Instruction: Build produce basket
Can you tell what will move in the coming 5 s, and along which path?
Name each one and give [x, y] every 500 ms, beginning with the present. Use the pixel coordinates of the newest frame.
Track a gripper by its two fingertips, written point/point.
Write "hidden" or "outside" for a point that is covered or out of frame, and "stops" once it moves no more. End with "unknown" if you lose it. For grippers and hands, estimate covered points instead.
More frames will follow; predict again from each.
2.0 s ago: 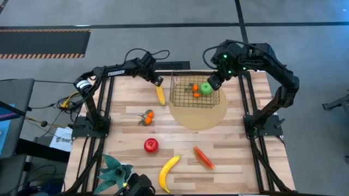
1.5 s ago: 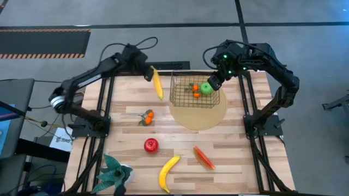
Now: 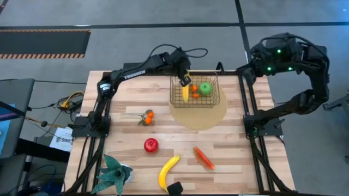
yellow banana: [185, 87] [181, 85] [178, 82] [178, 85] [178, 88] stops
robot's left gripper: [187, 72]/[187, 72] [184, 69]/[184, 69] [182, 72]/[182, 72] [182, 76]/[182, 76] [180, 77]/[181, 77] [180, 72]/[182, 77] [155, 79]/[158, 84] [143, 111]/[144, 115] [142, 111]/[142, 116] stops
robot's right gripper: [234, 72]/[236, 70] [232, 73]/[234, 70] [232, 73]/[234, 70] [232, 73]/[234, 70] [232, 73]/[234, 70] [231, 76]/[233, 73] [231, 78]/[232, 75] [227, 79]/[229, 75] [217, 80]/[220, 77] stops

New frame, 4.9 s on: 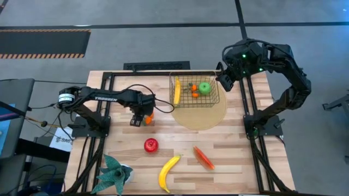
pair of tangerines with leaves: [147, 118] [148, 118] [153, 113] [155, 110] [155, 108] [154, 106] [153, 105] [153, 105] [153, 105] [153, 105] [156, 106]
robot's left gripper: [144, 111]/[142, 117] [144, 113]/[142, 119] [150, 109]/[150, 109] [153, 103]/[153, 103] [156, 100]/[155, 104] [153, 101]/[152, 107] [154, 101]/[153, 107] [154, 94]/[156, 100] [148, 96]/[153, 100] [150, 99]/[155, 103] [155, 100]/[160, 103]

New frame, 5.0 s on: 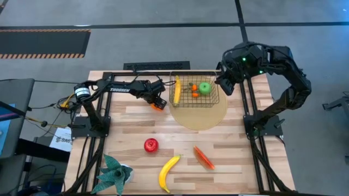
pair of tangerines with leaves: [156, 106] [157, 105] [159, 104] [158, 90] [168, 87] [179, 88] [190, 88] [186, 88] [184, 92] stops
robot's left gripper: [155, 100]/[160, 103] [157, 100]/[157, 100] [157, 99]/[157, 99] [154, 85]/[154, 85] [166, 78]/[166, 78] [188, 79]/[188, 79] [187, 84]/[187, 84] [185, 87]/[185, 87] [180, 92]/[180, 92] [157, 99]/[157, 99] [137, 109]/[137, 109]
robot's right gripper: [214, 83]/[216, 80] [213, 86]/[215, 83] [213, 86]/[215, 83] [213, 86]/[215, 83] [223, 77]/[224, 75] [228, 75]/[230, 73] [230, 75]/[232, 73] [230, 75]/[231, 73] [230, 75]/[231, 73] [230, 78]/[231, 75] [229, 80]/[231, 78]

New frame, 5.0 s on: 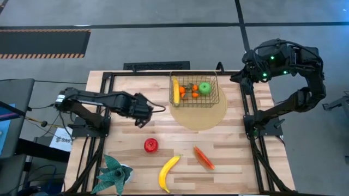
red apple: [151, 145] [151, 145] [151, 145] [151, 145] [151, 145] [151, 145] [151, 145] [151, 145] [149, 144] [152, 139] [163, 113]
robot's left gripper: [137, 109]/[137, 109] [142, 129]/[143, 132] [149, 139]/[149, 144] [150, 142]/[150, 146] [149, 143]/[149, 148] [150, 141]/[150, 145] [151, 142]/[151, 146] [151, 142]/[151, 147] [147, 142]/[147, 142] [149, 138]/[149, 138] [163, 108]/[163, 108]

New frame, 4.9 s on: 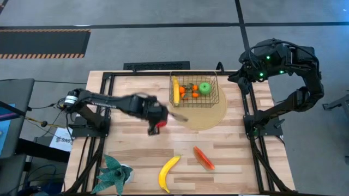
red apple: [160, 120] [176, 85] [183, 97] [183, 98] [183, 98] [185, 98] stops
robot's left gripper: [159, 117]/[159, 117] [173, 78]/[173, 78] [185, 91]/[185, 91] [180, 91]/[180, 91] [178, 95]/[178, 95] [182, 98]/[182, 98] [184, 93]/[184, 93] [160, 110]/[160, 110] [145, 124]/[145, 124] [141, 132]/[141, 132] [141, 134]/[141, 134]
robot's right gripper: [227, 80]/[229, 78] [226, 79]/[227, 76] [226, 79]/[227, 76] [226, 79]/[227, 76] [226, 79]/[227, 76] [226, 79]/[227, 76] [227, 80]/[229, 78] [224, 96]/[226, 94] [232, 132]/[233, 130] [209, 156]/[211, 155] [205, 165]/[212, 159]

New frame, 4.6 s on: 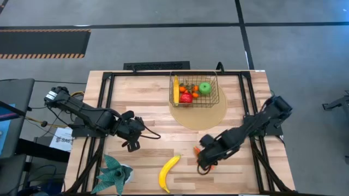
watermelon slice: [203, 158] [203, 159] [203, 160] [203, 149] [205, 103] [204, 85] [202, 91] [202, 96] [203, 100] stops
robot's left gripper: [142, 133]/[142, 133] [141, 134]/[141, 134] [141, 133]/[141, 133] [142, 133]/[142, 133] [143, 133]/[143, 133] [146, 126]/[146, 126] stops
robot's right gripper: [209, 160]/[212, 157] [204, 164]/[211, 158] [201, 164]/[207, 158] [198, 155]/[201, 152] [204, 97]/[207, 95] [196, 85]/[198, 83] [197, 96]/[199, 93] [203, 100]/[205, 97] [203, 103]/[205, 100] [201, 104]/[206, 96] [190, 95]/[197, 87]

